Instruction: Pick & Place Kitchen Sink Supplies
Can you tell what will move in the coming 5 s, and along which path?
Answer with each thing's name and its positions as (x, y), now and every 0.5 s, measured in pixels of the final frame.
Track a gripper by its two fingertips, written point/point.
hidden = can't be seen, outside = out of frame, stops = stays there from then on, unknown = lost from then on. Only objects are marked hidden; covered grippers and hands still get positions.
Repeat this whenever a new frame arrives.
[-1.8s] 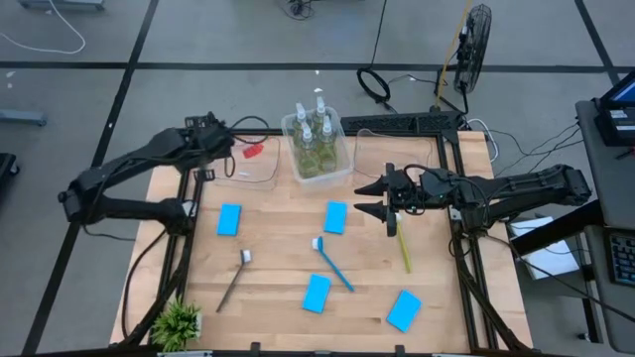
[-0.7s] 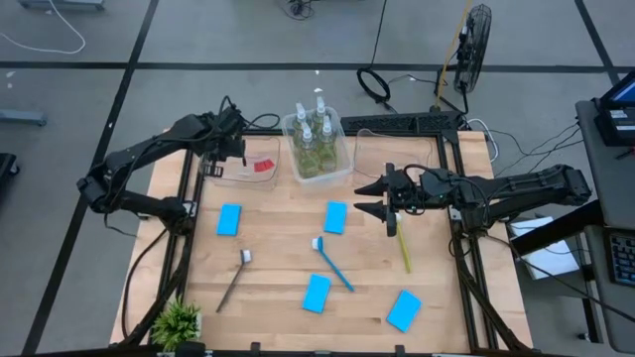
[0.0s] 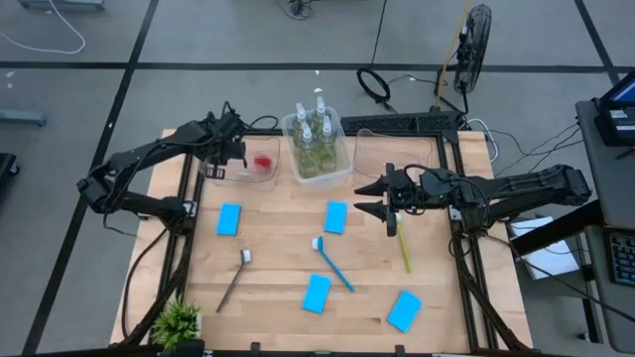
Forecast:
gray dish brush: (234, 279) (234, 279) (234, 279) (234, 279) (234, 279) (234, 279) (234, 279) (234, 279) (234, 279) (237, 261) (240, 221)
robot's left gripper: (224, 148)/(223, 155) (218, 134)/(217, 146) (225, 154)/(232, 167) (234, 204)/(245, 212) (232, 236)/(245, 244) (228, 254)/(240, 264) (225, 271)/(237, 279) (226, 273)/(237, 282) (232, 280)/(233, 281) (241, 272)/(242, 272) (243, 220)/(244, 221)

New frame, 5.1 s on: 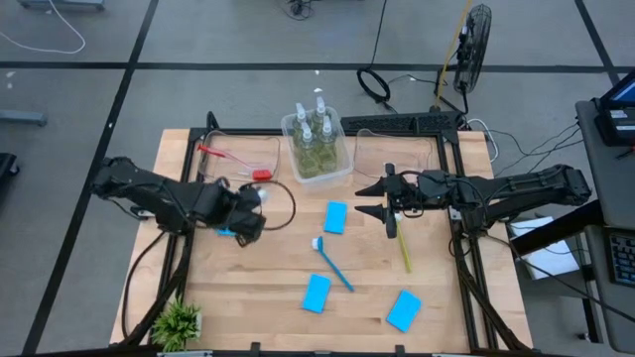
gray dish brush: (240, 210) (238, 181) (238, 159) (236, 161) (237, 169) (238, 172) stops
robot's left gripper: (241, 209)/(242, 210) (239, 167)/(239, 169) (229, 146)/(229, 147) (227, 153)/(227, 154) (227, 163)/(227, 164) (232, 168)/(232, 169) (236, 170)/(235, 173) (235, 170)/(235, 173) (234, 157)/(233, 161) (256, 174)/(257, 178) (282, 205)/(285, 208)
robot's right gripper: (355, 207)/(356, 195) (355, 207)/(356, 195) (355, 207)/(356, 195) (355, 207)/(356, 195) (355, 207)/(356, 195) (355, 206)/(356, 194) (355, 206)/(356, 195) (355, 206)/(356, 195) (355, 207)/(356, 195) (355, 207)/(356, 195) (372, 212)/(373, 201)

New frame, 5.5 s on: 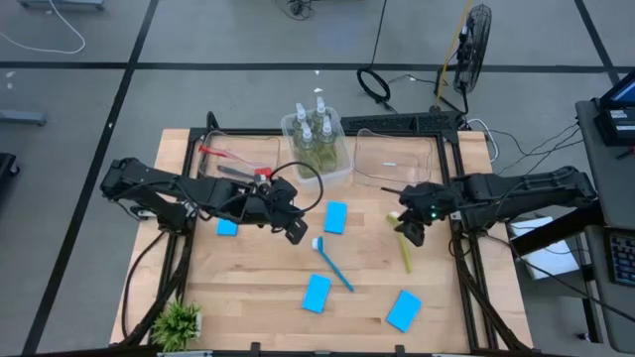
green dish brush: (401, 240) (401, 240) (401, 240) (401, 240) (401, 240) (401, 240) (396, 242) (385, 240) (367, 227) (364, 219) (364, 218)
robot's left gripper: (301, 211)/(304, 213) (305, 213)/(308, 216) (298, 218)/(301, 221) (291, 225)/(294, 227) (290, 228)/(293, 232) (291, 227)/(293, 230) (291, 228)/(293, 231) (305, 236)/(307, 239) (327, 238)/(329, 242) (352, 231)/(353, 235) (354, 214)/(356, 221)
robot's right gripper: (395, 230)/(398, 221) (410, 234)/(417, 224) (402, 237)/(410, 228) (400, 238)/(407, 231) (397, 240)/(405, 233) (399, 244)/(408, 238) (402, 246)/(403, 245) (383, 247)/(383, 247) (363, 232)/(363, 231) (360, 223)/(360, 223) (360, 222)/(360, 222)

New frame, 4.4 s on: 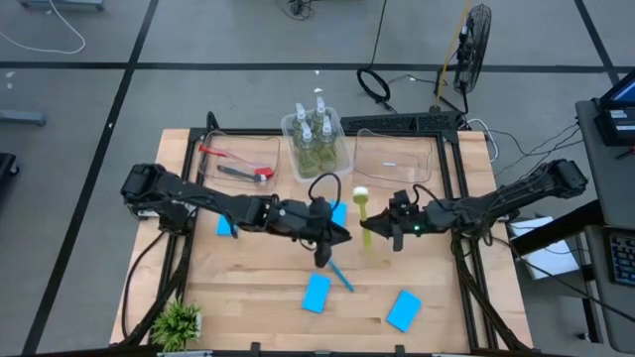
green dish brush: (364, 219) (364, 218) (364, 216) (364, 214) (364, 211) (364, 209) (361, 207) stops
robot's left gripper: (350, 234)/(351, 238) (355, 219)/(356, 224) (355, 215)/(358, 227) (357, 211)/(360, 222) (360, 202)/(363, 213) (360, 198)/(364, 208) (360, 195)/(364, 205) (361, 199)/(362, 204) stops
robot's right gripper: (360, 223)/(360, 223) (360, 223)/(360, 222) (360, 221)/(360, 220) (360, 220)/(360, 219) (361, 219)/(361, 218) (360, 214)/(360, 214) (354, 210)/(354, 210) (354, 210)/(354, 209) (354, 210)/(354, 210) (354, 216)/(353, 212) (354, 220)/(352, 213)

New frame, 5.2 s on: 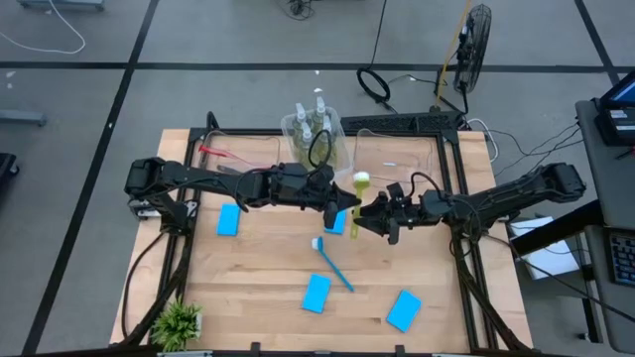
green dish brush: (357, 203) (357, 203) (322, 192) (288, 180) (258, 169) (249, 163) (242, 159) (241, 161) (241, 162) (242, 167) (243, 171)
robot's left gripper: (360, 200)/(360, 200) (359, 201)/(359, 202) (352, 203)/(352, 204) (305, 191)/(306, 192) (260, 171)/(260, 172) (239, 153)/(239, 154) (237, 161)/(237, 162) (238, 164)/(238, 165) (241, 166)/(241, 167) (242, 166)/(242, 169) (241, 161)/(241, 170)
robot's right gripper: (353, 221)/(352, 213) (363, 217)/(363, 209) (386, 217)/(387, 209) (397, 216)/(397, 208) stops

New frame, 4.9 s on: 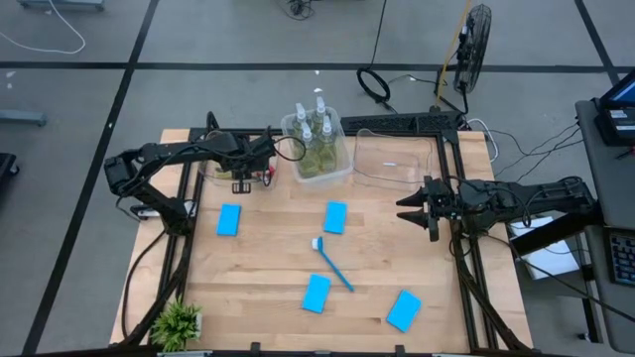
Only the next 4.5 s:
robot's left gripper: (242, 164)/(242, 171) (239, 153)/(241, 166) (248, 154)/(255, 166) (275, 165)/(282, 176) (281, 180)/(286, 192) (262, 175)/(267, 188) (249, 177)/(253, 189) (243, 184)/(247, 196) (242, 189)/(246, 201) (241, 192)/(244, 205)
robot's right gripper: (397, 215)/(397, 205) (397, 214)/(396, 205) (396, 212)/(395, 202) (395, 213)/(394, 204) (388, 222)/(385, 212) (376, 225)/(374, 214) (355, 234)/(355, 222) (345, 243)/(348, 232) (335, 261)/(338, 251) (332, 274)/(336, 264)

